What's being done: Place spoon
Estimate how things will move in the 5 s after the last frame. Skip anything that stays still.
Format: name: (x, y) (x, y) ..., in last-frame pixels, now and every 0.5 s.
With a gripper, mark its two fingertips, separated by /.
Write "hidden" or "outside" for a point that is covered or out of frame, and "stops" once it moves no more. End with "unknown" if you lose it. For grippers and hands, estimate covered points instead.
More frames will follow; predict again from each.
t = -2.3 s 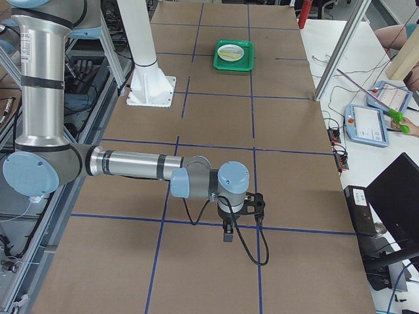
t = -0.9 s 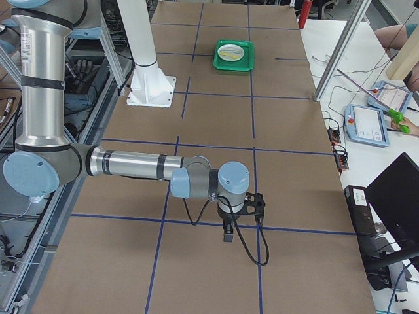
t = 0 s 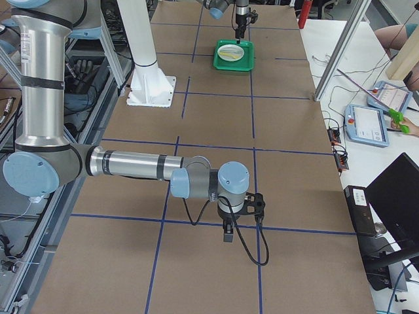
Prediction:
robot's left gripper: (240, 42)/(236, 47) (235, 50)/(231, 56) (233, 53)/(229, 58) (233, 54)/(229, 59) (232, 55)/(229, 59) (232, 56)/(228, 60) (231, 57)/(228, 60) (230, 58)/(229, 59) (232, 57)/(231, 58) (230, 64)/(230, 65) (230, 66)/(230, 67)

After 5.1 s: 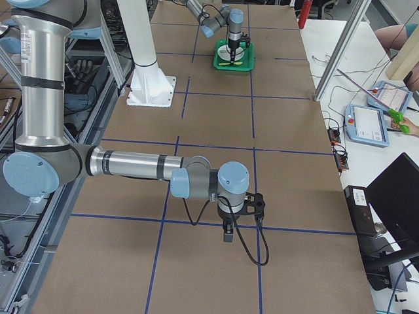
robot's left gripper: (230, 66)/(230, 67) (240, 52)/(240, 57) (252, 18)/(251, 22) outside/(247, 0) outside outside stops

